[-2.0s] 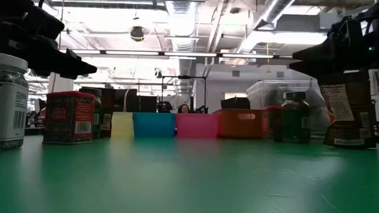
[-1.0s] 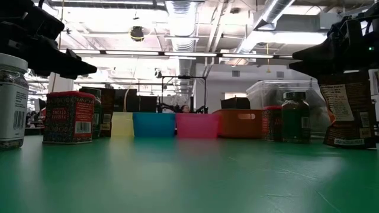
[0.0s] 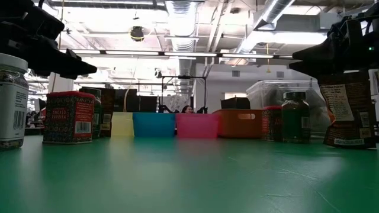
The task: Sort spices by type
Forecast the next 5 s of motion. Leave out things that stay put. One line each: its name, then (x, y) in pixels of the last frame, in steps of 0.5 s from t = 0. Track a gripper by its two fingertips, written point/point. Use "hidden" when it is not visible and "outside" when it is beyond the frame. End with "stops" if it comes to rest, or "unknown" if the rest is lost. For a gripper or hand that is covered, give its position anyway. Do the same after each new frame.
brown spice pouch: (100, 112) (100, 112) (100, 112) (100, 112) (100, 112) (100, 112) (100, 112) (100, 112) (106, 102) (119, 78) (120, 87)
robot's left gripper: (93, 72)/(86, 70) (99, 46)/(92, 41) (102, 47)/(97, 42) (101, 18)/(100, 11) (105, 30)/(106, 25) (102, 40)/(103, 36) (105, 72)/(105, 71) (105, 86)/(105, 85) (102, 98)/(102, 98) (123, 65)/(123, 65) (124, 78)/(124, 78)
robot's right gripper: (292, 59)/(289, 69) (292, 59)/(289, 69) (292, 59)/(289, 69) (292, 53)/(289, 63) (292, 52)/(289, 62) (285, 49)/(284, 56) (279, 45)/(276, 52) (279, 44)/(276, 51) (279, 43)/(276, 50) (278, 47)/(275, 54) (269, 51)/(267, 57)

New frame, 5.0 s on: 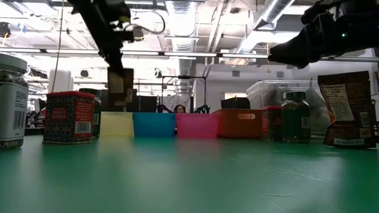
brown spice pouch: (120, 87) (119, 109) (118, 115) stops
spice jar with dark green lid: (89, 114) (89, 114) (89, 114) (89, 114) (89, 114) (89, 114) (89, 114) (89, 114) (122, 99) (148, 93) (159, 98)
robot's left gripper: (124, 78)/(124, 78) (122, 99)/(122, 99) (122, 102)/(123, 102) (121, 86)/(124, 87) (128, 59)/(128, 57) (109, 67)/(107, 63) (98, 88)/(97, 88) (91, 107)/(88, 106) (110, 95)/(110, 93) (161, 75)/(162, 73) (158, 99)/(162, 98)
robot's right gripper: (269, 51)/(267, 57) (268, 45)/(266, 52) (269, 44)/(266, 51) (269, 44)/(266, 51) (267, 49)/(265, 54) (261, 55)/(260, 59) (260, 55)/(260, 59) (260, 50)/(259, 55) (256, 53)/(256, 57) (251, 59)/(251, 63) (252, 57)/(251, 61)

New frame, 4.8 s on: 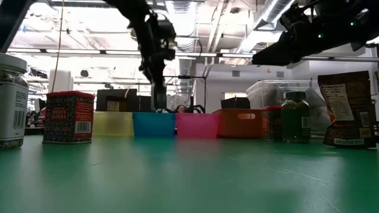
spice jar with dark green lid: (159, 94) (159, 104) (159, 115) (159, 119) stops
spice jar with white lid and label: (9, 102) (9, 102) (9, 102) (9, 102) (9, 102) (9, 102) (9, 102) (9, 102) (9, 102) (9, 102) (51, 93)
robot's left gripper: (158, 89)/(161, 89) (157, 109)/(161, 108) (157, 109)/(162, 108) (156, 106)/(161, 106) (162, 86)/(165, 84) (164, 46)/(160, 37) (115, 45)/(99, 36) (73, 38)/(56, 17) (33, 60)/(16, 45) (9, 86)/outside (27, 93)/(9, 81)
robot's right gripper: (252, 58)/(251, 62) (252, 58)/(251, 62) (252, 58)/(251, 62) (252, 58)/(251, 62) (252, 59)/(252, 63) (254, 68)/(254, 70) (255, 69)/(254, 72) (251, 53)/(250, 56) (247, 49)/(248, 50) (246, 43)/(246, 44) (245, 42)/(246, 44)

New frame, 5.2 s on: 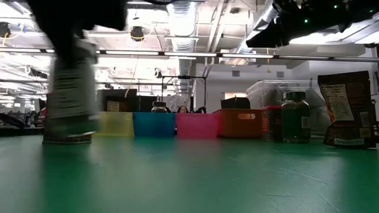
spice jar with white lid and label: (72, 89) (171, 76) (195, 85) (196, 113) (197, 120) stops
red smoked paprika tin: (69, 118) (69, 118) (69, 118) (69, 118) (69, 118) (69, 118) (69, 118) (69, 118) (69, 118) (74, 116) (76, 114)
robot's left gripper: (83, 86)/(74, 69) (169, 73)/(170, 66) (192, 82)/(194, 80) (191, 107)/(194, 106) (190, 110)/(194, 108) (184, 83)/(186, 80) (150, 71)/(145, 62) (83, 76)/(59, 71) (71, 92)/(45, 91) (79, 103)/(57, 103) (80, 101)/(60, 98)
robot's right gripper: (245, 44)/(246, 46) (243, 55)/(243, 58) (253, 60)/(251, 64) (254, 64)/(253, 68) (254, 64)/(253, 68) (259, 70)/(257, 74) (260, 75)/(260, 78) (252, 62)/(252, 65) (250, 50)/(249, 54) stops

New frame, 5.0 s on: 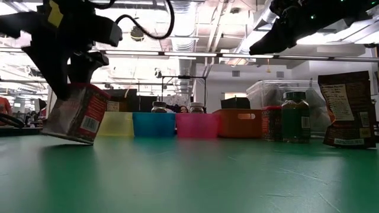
red smoked paprika tin: (76, 114) (79, 117) (81, 117) (108, 118) (149, 118) (206, 121) (226, 121) (227, 121) stops
robot's left gripper: (80, 101)/(60, 98) (72, 98)/(52, 93) (74, 99)/(52, 94) (101, 107)/(84, 104) (140, 136)/(131, 140) (194, 113)/(195, 116) (196, 82)/(198, 84) (175, 56)/(177, 57) (162, 5)/(166, 2) outside (155, 3)/outside
robot's right gripper: (249, 49)/(249, 53) (249, 49)/(249, 53) (249, 48)/(248, 52) (248, 45)/(247, 50) (248, 45)/(247, 49) (248, 45)/(247, 49) (247, 44)/(246, 49) (230, 59)/(230, 61) (214, 80)/(225, 83) (216, 111)/(232, 111) (226, 115)/(233, 115)

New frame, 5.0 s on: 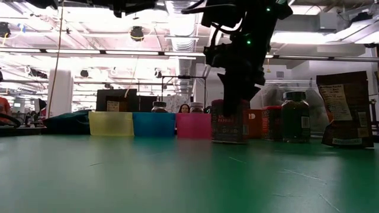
red smoked paprika tin: (230, 121) (231, 109) (233, 97) (229, 103) (226, 107) hidden hidden hidden hidden hidden hidden
robot's left gripper: (155, 3)/outside (157, 10)/(158, 5) (157, 19)/(158, 14) (157, 17)/(158, 12) (157, 17)/(158, 12) (157, 18)/(158, 14) (157, 18)/(158, 14) (157, 19)/(158, 15) (157, 19)/(158, 15) (156, 25)/(157, 21) (157, 18)/(158, 14)
robot's right gripper: (226, 115)/(233, 115) (223, 82)/(225, 82) (229, 84)/(237, 83) (220, 98)/(230, 97) (224, 101)/(229, 98) (229, 104)/(226, 100) (228, 110)/(225, 106) (232, 120)/(228, 115) (234, 108)/(229, 102) (248, 85)/(239, 83) (267, 99)/(256, 96)

